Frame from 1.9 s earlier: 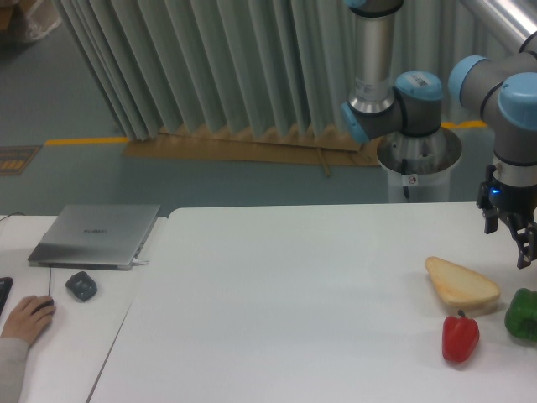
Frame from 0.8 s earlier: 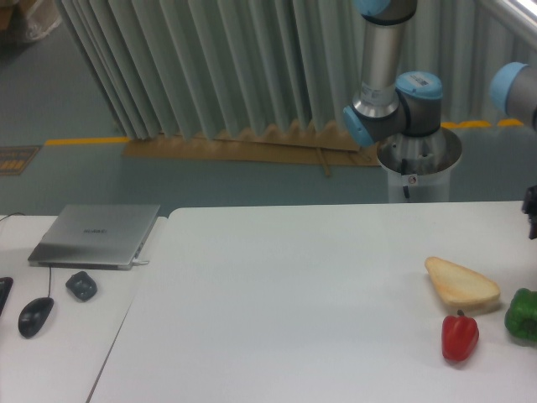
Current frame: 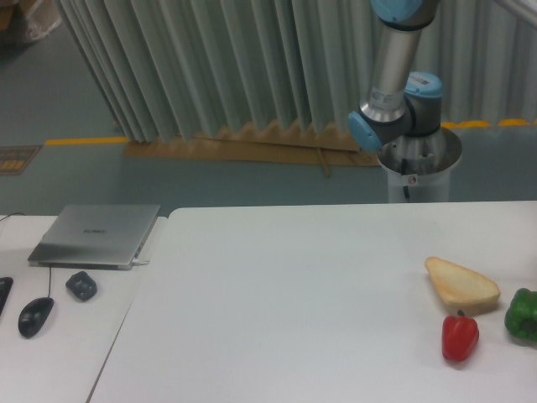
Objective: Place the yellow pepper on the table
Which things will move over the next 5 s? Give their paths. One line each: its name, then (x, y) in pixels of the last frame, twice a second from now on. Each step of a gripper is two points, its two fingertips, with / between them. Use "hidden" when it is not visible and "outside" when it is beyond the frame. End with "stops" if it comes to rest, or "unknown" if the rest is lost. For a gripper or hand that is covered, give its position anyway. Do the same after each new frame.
yellow bell pepper: hidden hidden hidden hidden hidden hidden hidden hidden hidden (529, 253) (506, 288)
gripper: outside outside outside outside outside outside outside outside outside outside (522, 300)/(507, 283)

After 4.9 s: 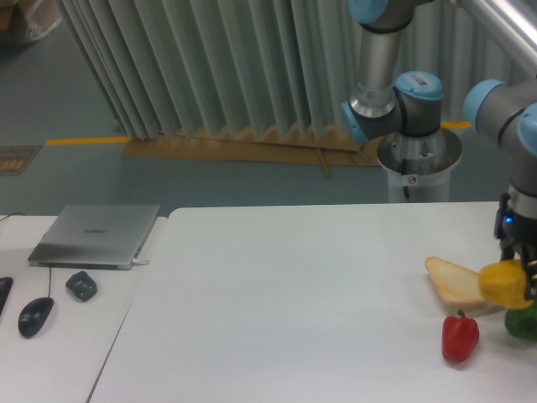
yellow bell pepper: (505, 285) (511, 299) (517, 313) (513, 314) (482, 300) (453, 287) (428, 283) (419, 287) (424, 293) (419, 295) (417, 296)
green bell pepper: (524, 315) hidden hidden hidden (535, 306) stops
gripper: (526, 290)/(513, 273) (517, 312)/(503, 296) outside/(527, 308) outside/(530, 307) (513, 306)/(499, 291) (475, 289)/(462, 275) (446, 285)/(435, 272) (434, 289)/(422, 274) (443, 296)/(431, 281) (439, 297)/(427, 282) (438, 299)/(421, 277)

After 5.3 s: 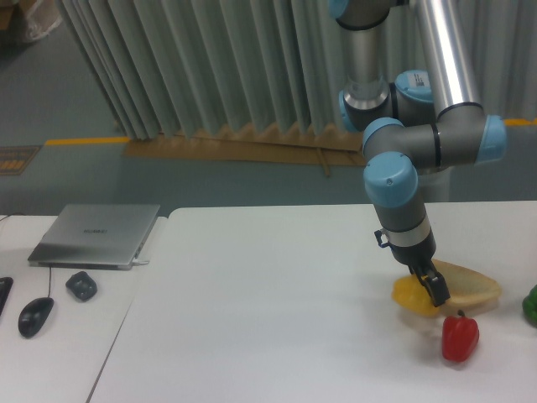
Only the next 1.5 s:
yellow bell pepper: (416, 296) (404, 317) stops
gripper: (439, 300)/(421, 275) (444, 301)/(420, 270) (438, 282)/(413, 253) (417, 238)/(392, 208)

